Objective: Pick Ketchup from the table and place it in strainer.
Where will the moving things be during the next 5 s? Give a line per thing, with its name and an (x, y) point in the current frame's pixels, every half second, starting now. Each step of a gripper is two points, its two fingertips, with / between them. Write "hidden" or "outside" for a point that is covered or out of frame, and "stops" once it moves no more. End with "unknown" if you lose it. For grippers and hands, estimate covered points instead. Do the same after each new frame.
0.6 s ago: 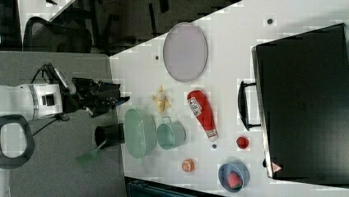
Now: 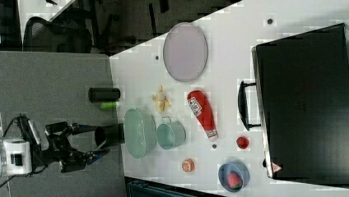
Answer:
red ketchup bottle: (202, 114) (202, 114) (202, 114) (202, 114) (202, 114) (201, 114) (176, 115) (147, 116) (118, 117) (111, 130) (113, 139)
black robot gripper: (108, 151)/(97, 128) (139, 133)/(130, 119) (170, 114)/(162, 110) (189, 104)/(181, 104) (203, 106)/(193, 107) (211, 110)/(198, 110) (187, 111)/(174, 111) (159, 112)/(147, 112) (130, 113)/(120, 114) (119, 127)/(110, 127) (119, 136)/(111, 136)

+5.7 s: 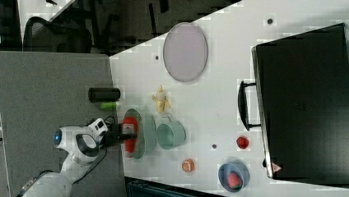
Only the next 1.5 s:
red ketchup bottle: (130, 135) (140, 135) stops
black robot gripper: (136, 136)/(129, 135) (131, 133)/(124, 132) (128, 126)/(118, 116) (126, 120)/(113, 102)

